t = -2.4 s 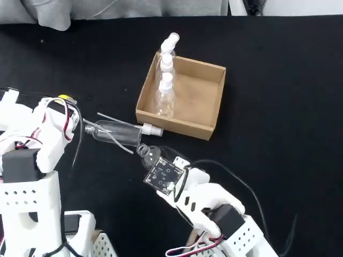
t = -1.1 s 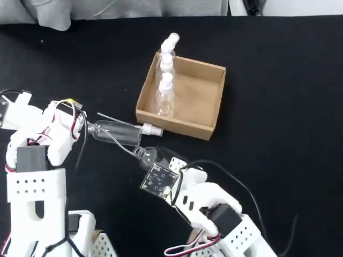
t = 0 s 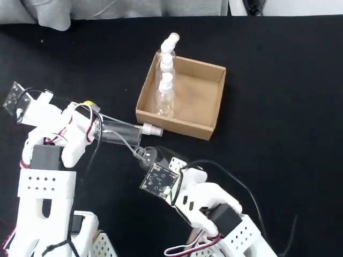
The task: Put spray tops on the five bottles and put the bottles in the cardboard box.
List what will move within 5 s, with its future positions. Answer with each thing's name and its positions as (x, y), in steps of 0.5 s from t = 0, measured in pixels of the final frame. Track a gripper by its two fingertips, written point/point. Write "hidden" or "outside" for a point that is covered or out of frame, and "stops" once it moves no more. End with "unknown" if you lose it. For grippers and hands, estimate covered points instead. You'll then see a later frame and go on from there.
clear plastic bottle: (153, 161) (152, 161) (152, 161) (153, 161) (153, 161) (153, 161) (153, 160) (153, 156) (153, 150) (153, 147) (154, 146)
white spray top with tube: (105, 131) (113, 134) (124, 141) (136, 147) (140, 148) (142, 148) (143, 147) (141, 141) (137, 133) (136, 128) (138, 128)
left gripper: (94, 116)/(88, 126) (104, 119)/(97, 129) (118, 125)/(111, 135) (133, 131)/(126, 141) (140, 129)/(129, 142) (145, 124)/(130, 142) (145, 117)/(128, 138) (135, 112)/(117, 129) (117, 104)/(98, 120) (107, 100)/(87, 117) (115, 102)/(95, 117)
right gripper: (148, 171)/(163, 152) (146, 170)/(162, 152) (145, 170)/(162, 153) (145, 168)/(162, 152) (145, 168)/(162, 152) (144, 168)/(162, 152) (144, 167)/(162, 150) (143, 163)/(162, 143) (142, 156)/(161, 134) (140, 152)/(158, 129) (140, 151)/(158, 129)

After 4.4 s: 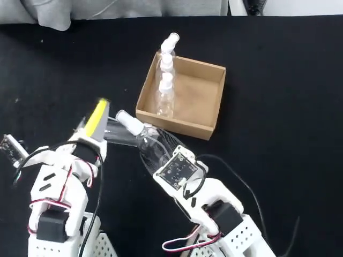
white spray top with tube: (135, 128) (138, 128) (140, 128) (143, 127) (150, 130) (155, 134) (156, 136) (153, 138) (154, 140) (155, 143) (157, 143)
left gripper: (105, 99)/(85, 117) (114, 102)/(93, 117) (122, 104)/(101, 117) (131, 107)/(109, 117) (140, 110)/(117, 117) (147, 114)/(124, 119) (149, 116)/(125, 121) (146, 117)/(123, 122) (146, 119)/(125, 124) (139, 118)/(118, 124) (120, 109)/(99, 119)

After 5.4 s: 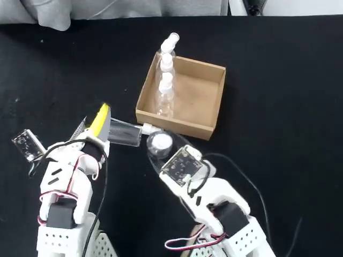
clear plastic bottle: (159, 146) (176, 123) (187, 107) (182, 100) (178, 100) (181, 96) (193, 85) (205, 74) (205, 71) (211, 74) (213, 75)
white spray top with tube: (161, 142) (184, 125) (193, 105) (186, 92) (182, 90) (185, 85) (199, 72) (212, 60) (209, 57) (216, 58) (218, 59)
clear bottle with white spray top: (166, 97) (166, 97) (166, 97) (166, 97) (161, 95) (160, 94) (162, 94) stops
left gripper: (106, 103)/(86, 116) (106, 103)/(86, 116) (106, 103)/(86, 116) (106, 103)/(86, 116) (99, 102)/(80, 117) (95, 102)/(76, 117) stops
right gripper: (148, 153)/(168, 132) (162, 131)/(187, 108) (173, 112)/(200, 94) (167, 102)/(197, 89) (164, 101)/(193, 90) (168, 97)/(195, 87) (179, 87)/(207, 78) (191, 77)/(219, 69) (192, 74)/(218, 68) (198, 74)/(224, 69) (200, 74)/(226, 70)

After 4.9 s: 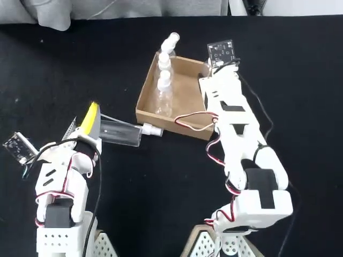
white spray top with tube: (217, 59) (220, 59) (224, 59) (221, 60) stops
left gripper: (95, 102)/(76, 117) (95, 102)/(76, 117) (95, 102)/(76, 117) (95, 102)/(76, 117) (95, 102)/(76, 117) (95, 102)/(76, 117) (92, 100)/(72, 114) (75, 108)/(55, 123) (51, 124)/(32, 143) (42, 129)/(25, 149) (34, 134)/(18, 154)
right gripper: (200, 74)/(226, 70) (202, 73)/(229, 71) (204, 73)/(230, 72) (204, 77)/(231, 75) (205, 83)/(232, 78) (206, 91)/(234, 85) (198, 105)/(225, 96) (183, 118)/(209, 106) (163, 127)/(185, 111) (143, 132)/(162, 114) (122, 137)/(139, 117)

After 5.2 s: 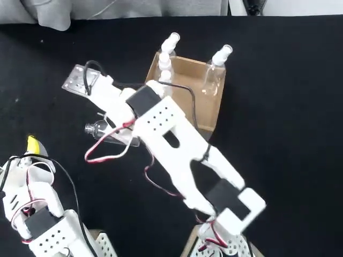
clear plastic bottle: (115, 133) (115, 133) (115, 133) (115, 133) (115, 133) (117, 136) (120, 138) (123, 140) (126, 142) (134, 147) (146, 157)
right gripper: (114, 139)/(130, 118) (108, 140)/(123, 119) (102, 142)/(116, 119) (105, 144)/(118, 121) (108, 144)/(120, 123) (110, 144)/(121, 126) (112, 146)/(123, 128) (115, 147)/(126, 130) (119, 149)/(131, 132) (126, 155)/(139, 138) (138, 165)/(151, 147)

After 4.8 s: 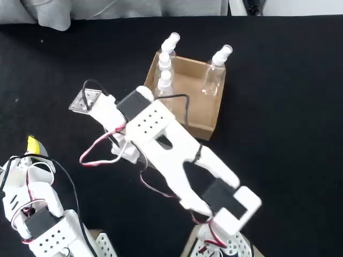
clear plastic bottle: (141, 154) (152, 161) (155, 163) (160, 162) (172, 154) stops
left gripper: (31, 135)/(15, 156) (31, 136)/(16, 157) (31, 136)/(16, 157) (31, 136)/(16, 157) (36, 135)/(19, 154) (58, 127)/(38, 143) (78, 120)/(56, 133) (96, 114)/(74, 127) (113, 112)/(92, 125) (118, 112)/(99, 126) (123, 117)/(105, 129)
right gripper: (134, 162)/(147, 145) (144, 170)/(158, 152) (145, 172)/(162, 154) (149, 171)/(168, 154) (160, 161)/(181, 147) stops

